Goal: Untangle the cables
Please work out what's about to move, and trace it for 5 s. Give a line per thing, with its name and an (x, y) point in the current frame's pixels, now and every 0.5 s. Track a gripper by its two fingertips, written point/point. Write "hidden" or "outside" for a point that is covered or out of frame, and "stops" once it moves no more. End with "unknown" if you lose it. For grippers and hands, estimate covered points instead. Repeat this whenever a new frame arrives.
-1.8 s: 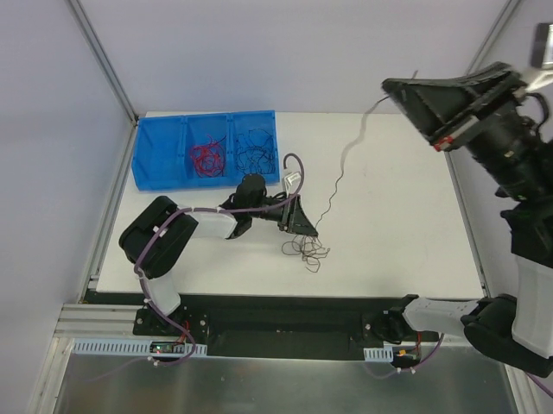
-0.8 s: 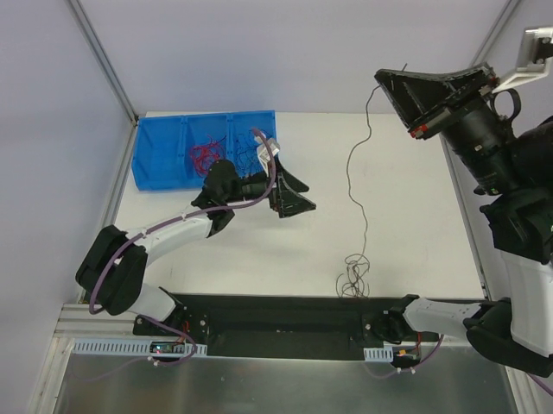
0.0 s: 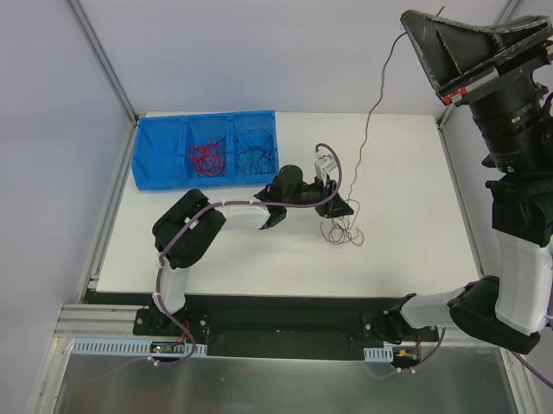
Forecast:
thin dark cable: (356, 171) (338, 142) (366, 140) (378, 138) (378, 161) (375, 185) (372, 180) (420, 225) (421, 219) (373, 204) (334, 256)
thin knotted brown cable: (343, 229) (317, 220) (279, 222) (247, 228) (229, 231) (213, 229) (203, 226) (197, 222) stops
robot's left gripper: (350, 205)/(353, 209) (307, 203)/(309, 204) (265, 207)/(267, 208) (230, 215)/(232, 214) (210, 220)/(219, 216) (191, 221)/(201, 214) (181, 220)/(195, 207) (168, 223)/(182, 204) (181, 209)/(195, 192) (220, 183)/(238, 181) (236, 162)/(250, 169)
robot's right gripper: (410, 11)/(410, 11) outside outside outside outside outside outside outside outside (464, 4)/(464, 4) (338, 162)/(338, 162)

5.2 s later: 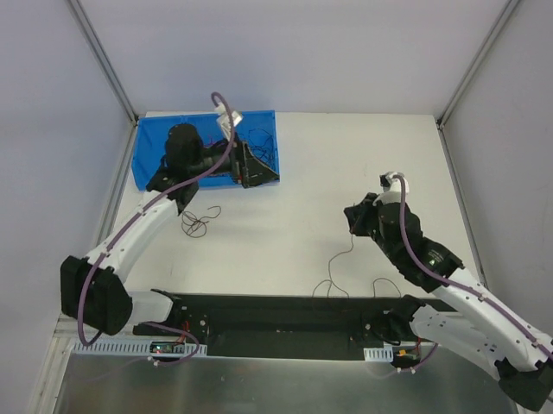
thin dark cable: (334, 284) (336, 286) (341, 289) (340, 289) (335, 280) (326, 271) (313, 261) (303, 253) stops
robot's left gripper: (270, 166)/(279, 175) (312, 221)/(313, 225) (325, 237)/(324, 239) (320, 235)/(320, 235) (302, 219)/(302, 219) (301, 221)/(301, 221) (289, 205)/(289, 206) (291, 215)/(291, 215) (311, 240)/(312, 242) (299, 241)/(311, 248) (289, 242)/(308, 255)
robot's right gripper: (346, 209)/(346, 209) (330, 221)/(330, 221) (320, 211)/(320, 211) (323, 216)/(330, 220) (356, 266)/(380, 279) (369, 281)/(377, 285) (331, 245)/(331, 245) (312, 242)/(328, 243) (350, 242)/(373, 247) (351, 250)/(375, 252) (348, 250)/(371, 251)

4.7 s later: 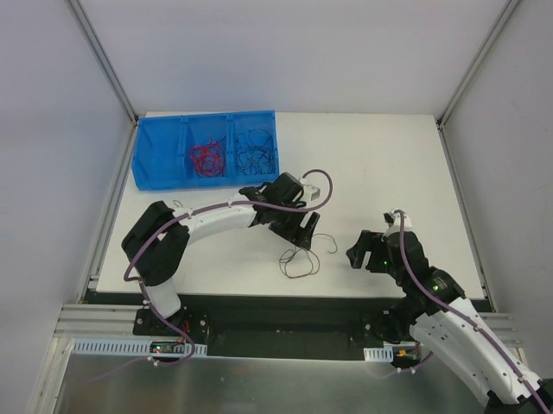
thin dark cable: (302, 256) (302, 257) (302, 257) (285, 241) (267, 225) hidden (162, 136) (166, 143) (167, 150) (164, 154) (164, 154)
robot's left gripper: (292, 237)/(310, 249) (291, 252)/(309, 267) (293, 264)/(308, 281) (296, 267)/(297, 268) (292, 234)/(293, 235) (241, 174)/(242, 174) (172, 125)/(173, 125) (169, 121)/(170, 121) (161, 149)/(178, 138) (173, 198)/(191, 184) (184, 209)/(196, 200)

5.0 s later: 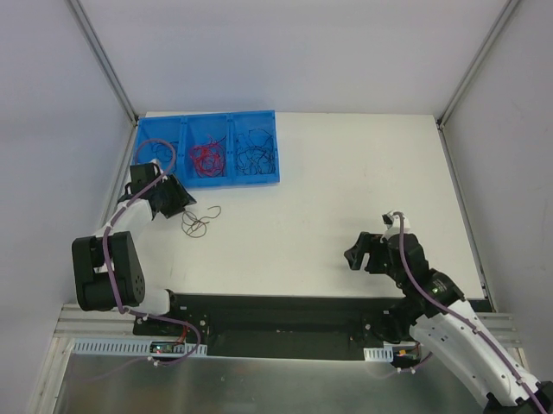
thin knotted brown cable: (196, 221) (196, 221) (196, 221) (218, 233) (240, 246) (262, 259) (263, 260) (262, 260) (267, 247) (286, 236) (299, 249)
robot's left gripper: (185, 207)/(195, 200) (235, 211)/(235, 211) (211, 213)/(240, 214) (212, 223)/(221, 222) (260, 253)/(267, 255) (252, 251)/(259, 253) (242, 255)/(250, 256) (252, 253)/(252, 254) (241, 241)/(241, 241) (231, 234)/(232, 235) (240, 252)/(241, 253)
robot's right gripper: (346, 253)/(369, 253) (345, 255)/(368, 255) (343, 257)/(367, 258) (343, 253)/(366, 252) (333, 256)/(355, 255) (297, 249)/(307, 251) (284, 254)/(290, 257) (281, 250)/(283, 250) (312, 228)/(312, 228) (382, 224)/(382, 224) (411, 226)/(411, 226)

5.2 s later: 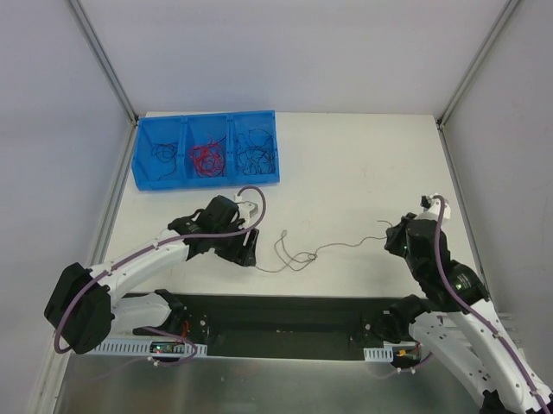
thin knotted brown cable: (306, 254) (320, 250) (321, 250) (321, 250) (317, 245) (297, 222) (275, 227) (269, 226) (273, 238) (277, 251) (279, 257)
robot's left gripper: (240, 256)/(255, 263) (255, 247)/(270, 257) (319, 257)/(329, 272) (325, 267)/(332, 277) (298, 255)/(299, 256) (198, 200)/(199, 200) (127, 197)/(128, 197) (107, 201)/(108, 201) (221, 220)/(222, 220) (220, 231)/(236, 234) (238, 226)/(253, 232)
robot's right gripper: (390, 230)/(390, 230) (382, 230)/(382, 230) (381, 230)/(381, 230) (383, 230)/(383, 230) (402, 229)/(402, 229) (437, 228)/(437, 228) (459, 231)/(459, 231) (462, 232)/(462, 232) (377, 238)/(377, 238) (363, 244)/(370, 245) (327, 244)/(341, 244)

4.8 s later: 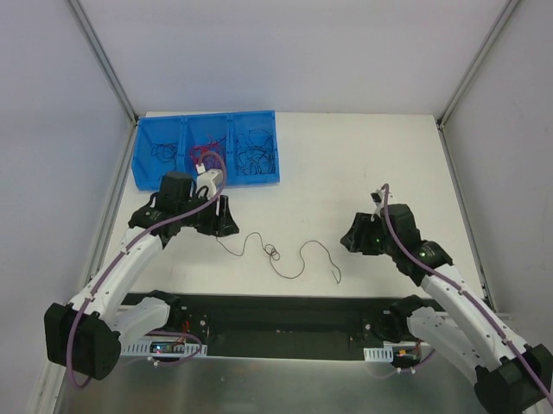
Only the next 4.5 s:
thin knotted brown cable: (279, 257) (279, 257) (279, 257) (276, 258) (275, 261) (270, 264) (271, 263) (277, 258) (282, 257) (282, 258)
robot's left gripper: (227, 226)/(239, 229) (274, 233)/(282, 238) (272, 242)/(284, 250) (268, 249)/(278, 255) (269, 258)/(271, 259) (260, 258)/(268, 263) (265, 264)/(266, 264) (275, 249)/(276, 249) (278, 251)/(278, 252) (279, 251)/(279, 252)
robot's right gripper: (342, 240)/(355, 241) (308, 249)/(320, 248) (311, 249)/(322, 248) (312, 251)/(323, 249) (312, 251)/(323, 250) (311, 251)/(322, 250) (308, 254)/(319, 252) (291, 259)/(300, 256) (286, 246)/(295, 244) (284, 252)/(292, 249)

